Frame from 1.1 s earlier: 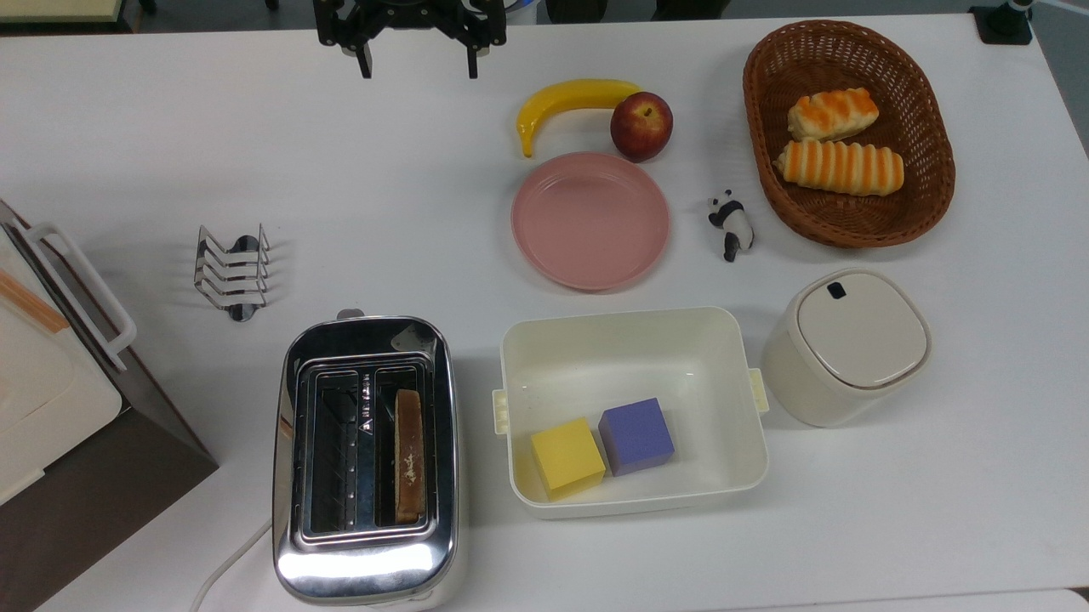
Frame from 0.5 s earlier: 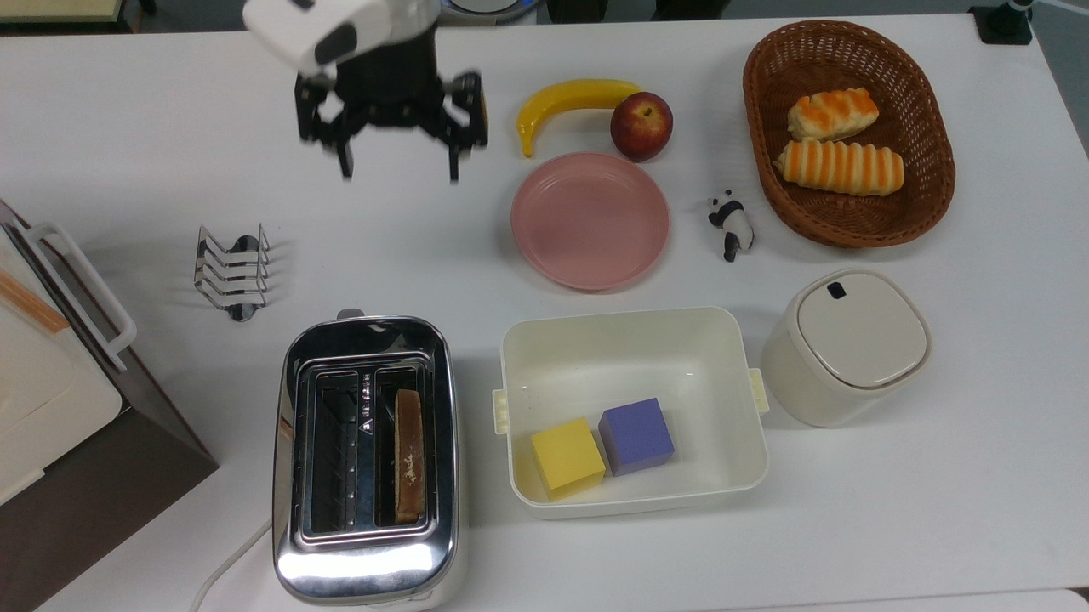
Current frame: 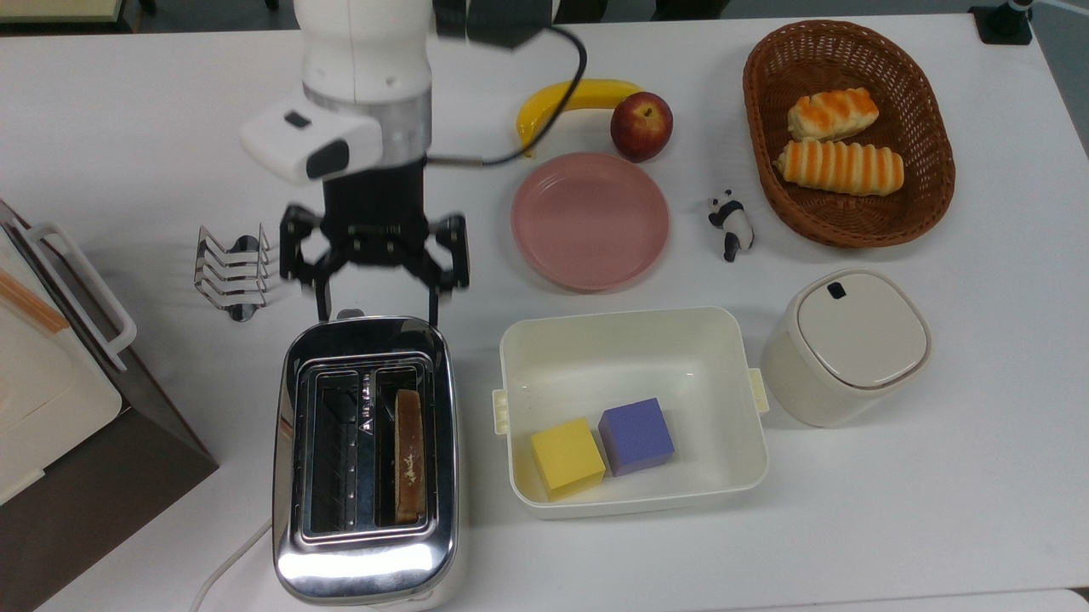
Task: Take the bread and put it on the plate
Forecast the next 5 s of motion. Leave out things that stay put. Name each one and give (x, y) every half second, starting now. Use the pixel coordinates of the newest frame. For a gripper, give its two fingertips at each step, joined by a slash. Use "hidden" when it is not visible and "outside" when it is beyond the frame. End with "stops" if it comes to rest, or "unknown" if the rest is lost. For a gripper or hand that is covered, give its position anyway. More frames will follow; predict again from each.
slice of bread: (408, 456) (408, 456) (407, 454) (381, 409) (392, 293) (451, 159) (533, 147) (582, 176) (592, 227) (582, 236) (582, 236)
gripper: (330, 316)/(430, 321) (350, 408)/(443, 411) (405, 430)/(419, 431) (376, 371)/(389, 372) (387, 269)/(399, 270) (443, 139)/(454, 138) (549, 142)/(560, 138) (596, 167)/(614, 159) (581, 174)/(624, 154) (513, 183)/(585, 158) (387, 144)/(476, 143)

